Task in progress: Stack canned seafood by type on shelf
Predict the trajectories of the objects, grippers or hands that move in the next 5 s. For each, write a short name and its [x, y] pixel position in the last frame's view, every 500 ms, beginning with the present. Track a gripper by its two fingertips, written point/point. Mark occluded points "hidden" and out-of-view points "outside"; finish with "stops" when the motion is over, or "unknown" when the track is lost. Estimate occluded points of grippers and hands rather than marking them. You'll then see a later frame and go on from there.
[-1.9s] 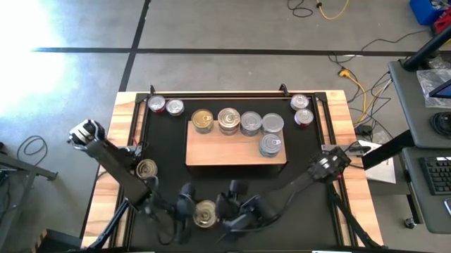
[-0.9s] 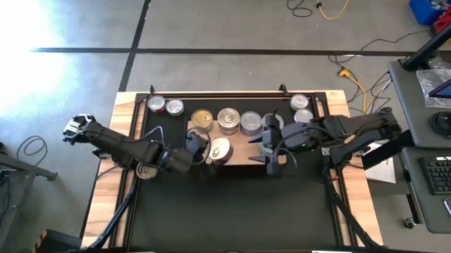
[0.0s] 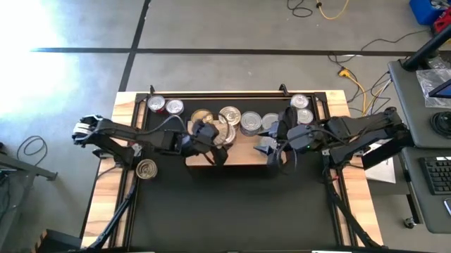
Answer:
gold pull-tab seafood can: [224, 136] [230, 144] [225, 148] [224, 149] [223, 150] [223, 150] [223, 150] [223, 150] [224, 150] stops
left gripper: [226, 128]/[222, 148] [232, 136]/[226, 156] [227, 138]/[221, 160] stops
right gripper: [253, 147]/[256, 134] [245, 153]/[249, 141] [236, 154]/[239, 141] [231, 154]/[232, 141] [225, 155]/[224, 142] [224, 155]/[222, 142] [224, 156]/[223, 142] [224, 156]/[224, 143] [225, 155]/[225, 142] stops

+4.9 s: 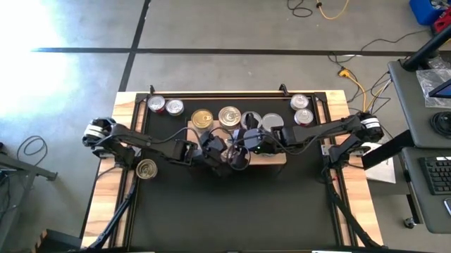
left gripper: [228, 140]/[222, 162] [228, 139]/[221, 163] [227, 137]/[220, 165] [225, 137]/[217, 165] [221, 137]/[214, 165] [212, 137]/[212, 162] [199, 138]/[206, 159] [178, 148]/[176, 168] [159, 164]/[144, 184] [159, 165]/[141, 182] [159, 166]/[139, 179]
right gripper: [228, 153]/[228, 141] [230, 155]/[230, 142] [231, 156]/[231, 143] [231, 156]/[231, 143] [231, 156]/[231, 143] [231, 156]/[231, 143] [230, 155]/[229, 143] [228, 153]/[226, 141] [232, 154]/[227, 143] [236, 157]/[233, 148] [241, 160]/[239, 152]

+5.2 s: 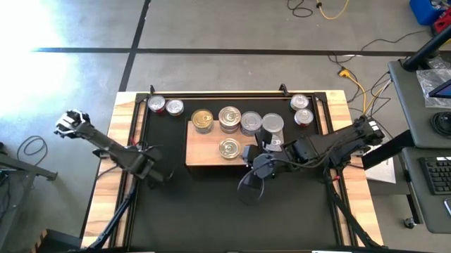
gold pull-tab seafood can: hidden hidden hidden hidden [177, 221] [190, 227] [205, 232] [209, 233] [208, 232] [206, 231] [204, 231]
left gripper: [159, 167]/[138, 179] [163, 174]/[143, 185] [168, 181]/[148, 192] [174, 193]/[155, 206] [179, 206]/[162, 221] [192, 216]/[178, 233] [194, 218]/[183, 240] [197, 222]/[186, 245] [199, 225]/[190, 247] [196, 225]/[189, 247] [189, 226]/[182, 248]
right gripper: [242, 162]/[242, 154] [242, 162]/[241, 156] [241, 162]/[240, 158] [242, 162]/[242, 158] [244, 163]/[243, 159] [247, 170]/[246, 163] [250, 199]/[249, 190] [231, 232]/[230, 222] [217, 240]/[216, 227] [215, 234]/[213, 219] [209, 232]/[207, 214]

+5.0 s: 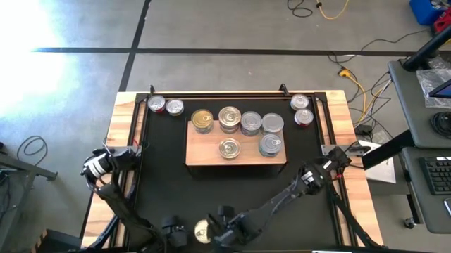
gold pull-tab seafood can: [204, 231] [200, 228] [202, 224] [205, 217] [207, 213] stops
left gripper: [189, 226]/[182, 248] [180, 228]/[173, 250] [177, 229]/[171, 250] [178, 225]/[172, 247] [184, 211]/[179, 235] [197, 201]/[190, 225] [196, 205]/[189, 229] [195, 204]/[188, 229] [199, 203]/[192, 228] [203, 204]/[197, 228] [209, 204]/[202, 227]
right gripper: [209, 232]/[207, 214] [203, 231]/[203, 211] [201, 225]/[201, 203] [206, 221]/[206, 202] [215, 224]/[215, 211] [217, 222]/[217, 210] [218, 218]/[218, 206] [218, 221]/[219, 210] [217, 223]/[218, 213] [215, 221]/[215, 210] [212, 219]/[213, 208]

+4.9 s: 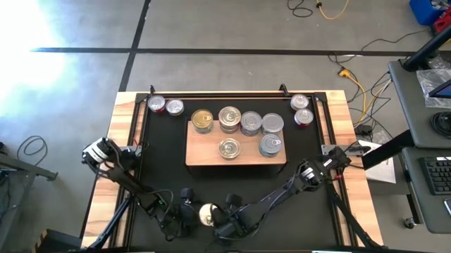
gold pull-tab seafood can: [209, 214] [212, 216] [214, 216] [217, 214] [220, 207] [222, 180] [224, 152] [225, 137] [224, 141] stops
left gripper: [208, 203]/[202, 227] [212, 205]/[205, 228] [215, 206]/[208, 228] [217, 203]/[210, 226] [220, 196]/[213, 219] [223, 170]/[215, 191] [227, 144]/[217, 164] [229, 130]/[218, 149] [228, 133]/[216, 152] stops
right gripper: [212, 219]/[213, 207] [213, 222]/[214, 211] [216, 221]/[217, 209] [224, 214]/[222, 198] [231, 205]/[229, 187] [239, 188]/[237, 175] [247, 170]/[246, 163] [250, 159]/[250, 155] [247, 156]/[247, 154] [241, 153]/[241, 151] [232, 149]/[232, 147]

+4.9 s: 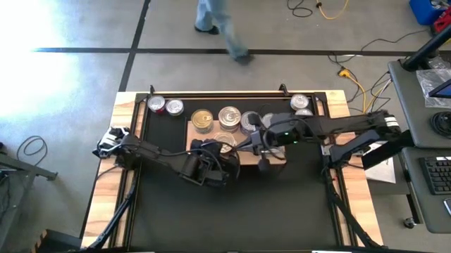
left gripper: [230, 136]/[218, 155] [231, 135]/[219, 154] [233, 136]/[221, 155] [233, 136]/[222, 155] [231, 136]/[223, 157] [226, 137]/[225, 159] [211, 141]/[218, 160] [215, 136]/[219, 156] [220, 136]/[220, 151] [222, 139]/[222, 150] [221, 142]/[221, 151]
right gripper: [233, 150]/[233, 148] [225, 145]/[225, 143] [224, 143]/[224, 140] [225, 143]/[225, 140] [226, 143]/[226, 140] [227, 143]/[227, 141] [228, 143]/[228, 141] [243, 149]/[243, 144] [244, 148]/[243, 143] [243, 145]/[243, 140] [244, 143]/[243, 138]

